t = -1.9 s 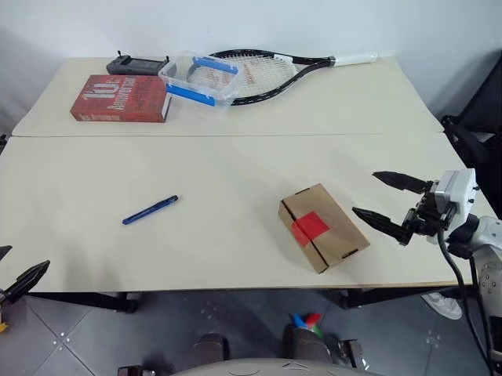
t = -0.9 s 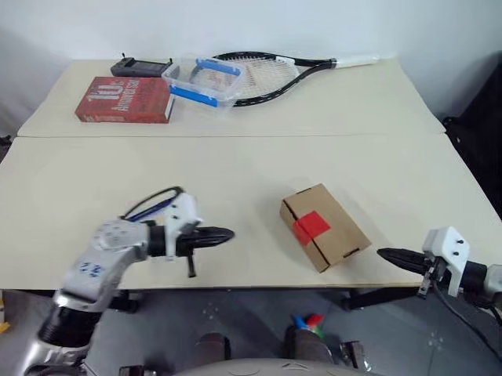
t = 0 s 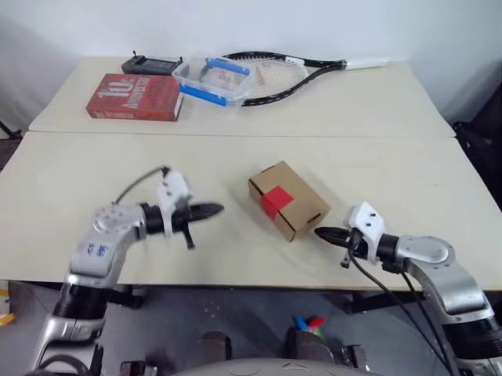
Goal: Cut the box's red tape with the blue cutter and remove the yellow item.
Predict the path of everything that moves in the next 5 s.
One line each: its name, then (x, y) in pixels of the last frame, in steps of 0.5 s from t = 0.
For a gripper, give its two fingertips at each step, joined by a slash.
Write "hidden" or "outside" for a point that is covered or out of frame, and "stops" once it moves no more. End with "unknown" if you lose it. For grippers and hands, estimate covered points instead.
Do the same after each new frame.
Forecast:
cardboard box with red tape: (289, 201) (284, 201) (272, 204) (271, 211) (269, 210) stops
left gripper: (223, 206)/(223, 208) (246, 177)/(246, 180) (242, 233)/(242, 236) (237, 207)/(237, 209) (252, 225)/(252, 228) (251, 237)/(252, 240) (185, 243)/(190, 250) (31, 261)/(53, 274) (97, 214)/(114, 237) (132, 203)/(145, 230) (140, 217)/(144, 224)
right gripper: (315, 230)/(315, 232) (307, 233)/(307, 235) (306, 184)/(306, 187) (318, 226)/(318, 228) (302, 208)/(302, 211) (298, 192)/(298, 196) (323, 184)/(321, 197) (333, 185)/(328, 230) (332, 194)/(329, 247) (332, 200)/(326, 252) (333, 197)/(325, 250)

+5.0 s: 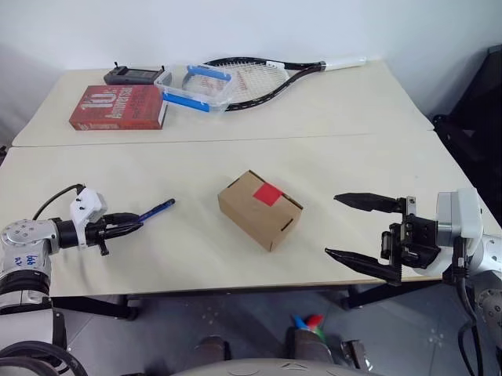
blue cutter: (147, 215) (153, 217) (227, 258) (250, 264) (256, 267) (253, 265) (249, 264) (257, 255) (266, 250) (271, 247) (283, 245)
left gripper: (140, 217)/(144, 224) (146, 219)/(147, 224) (220, 253)/(221, 262) (243, 261)/(244, 267) (251, 263)/(251, 269) (246, 260)/(246, 267) (242, 258)/(242, 265) (248, 249)/(248, 256) (258, 244)/(258, 251) (264, 240)/(264, 248) (257, 233)/(258, 250)
right gripper: (333, 197)/(325, 250) (329, 195)/(320, 248) (300, 240)/(300, 290) (293, 259)/(292, 275) (291, 264)/(290, 270) (298, 260)/(294, 271) (304, 257)/(297, 272) (300, 253)/(292, 267) (282, 249)/(279, 256) (271, 246)/(271, 249) (288, 243)/(288, 247)

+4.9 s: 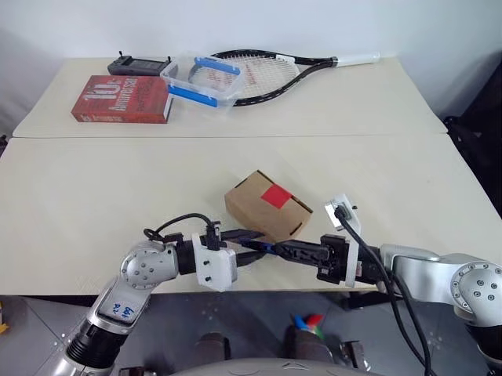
blue cutter: (270, 248) (337, 231) (371, 203) (341, 170) (307, 162) (300, 163) (299, 165) (304, 167) (303, 160) stops
left gripper: (264, 234)/(266, 252) (227, 230)/(228, 240) (226, 218)/(227, 222) (260, 202)/(260, 206) stops
right gripper: (272, 247)/(272, 250) (351, 229)/(350, 234) (389, 200)/(387, 206) (351, 164)/(350, 170) (313, 156)/(312, 160) (304, 158)/(303, 162) (303, 160)/(302, 165) (309, 163)/(308, 168) (307, 156)/(307, 161) stops

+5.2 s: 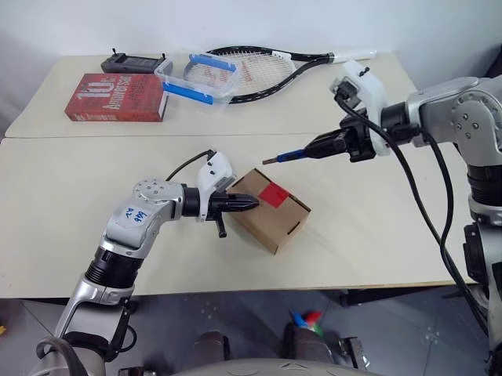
blue cutter: (300, 154) (300, 172) (297, 156) (296, 166) (299, 169) (302, 173) (303, 175) (304, 180) (325, 176) (346, 171) (379, 163)
right gripper: (304, 150)/(303, 154) (303, 168)/(302, 172) (302, 151)/(302, 155) (301, 161)/(300, 166) (304, 164)/(303, 169) (306, 168)/(305, 173) (307, 171)/(306, 175) (307, 175)/(307, 180) (332, 172)/(331, 176) (356, 168)/(355, 172) (391, 162)/(390, 166)

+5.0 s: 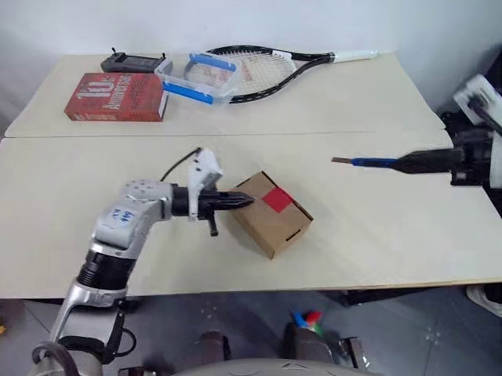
cardboard box with red tape: (269, 215) (268, 214) (266, 214) (262, 217) (234, 231) (241, 235) (241, 235) (241, 235) (241, 235) (247, 235) (251, 236)
blue cutter: (379, 163) (394, 184) (395, 193) (394, 193) (390, 193) stops
left gripper: (254, 199)/(254, 201) (202, 213)/(202, 216) (210, 233)/(210, 235) (227, 229)/(227, 232) (210, 225)/(210, 230) (213, 235)/(213, 239) (206, 226)/(206, 228) (242, 224)/(242, 226) (238, 225)/(238, 227) stops
right gripper: (391, 162)/(390, 166) (405, 187)/(400, 192) (391, 188)/(378, 197) (292, 204)/(292, 207) (261, 233)/(261, 237) (266, 231)/(266, 235) (300, 215)/(293, 226) (281, 217)/(263, 231) (283, 223)/(264, 237) (285, 225)/(269, 242) (285, 227)/(272, 246)

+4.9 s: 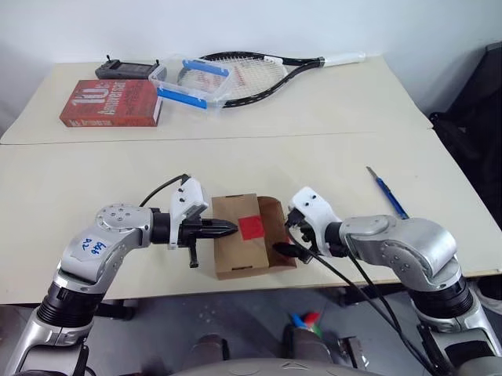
cardboard box with red tape: (251, 236) (251, 236) (250, 236) (249, 236) (245, 236) (257, 233) (308, 220) (330, 206) stops
left gripper: (238, 227)/(238, 230) (237, 228)/(237, 230) (238, 228)/(238, 230) (238, 228)/(238, 230) (233, 230)/(233, 232) (228, 229)/(228, 232) (276, 227)/(276, 229) (294, 224)/(294, 226) (290, 221)/(290, 223) (306, 200)/(306, 203) (325, 202)/(325, 205)
right gripper: (285, 226)/(272, 246) (281, 228)/(273, 242) (276, 226)/(272, 232) (267, 235)/(264, 238) (262, 236)/(260, 239) (272, 234)/(270, 237) (323, 213)/(322, 217) (340, 196)/(339, 200) (333, 192)/(332, 196) stops

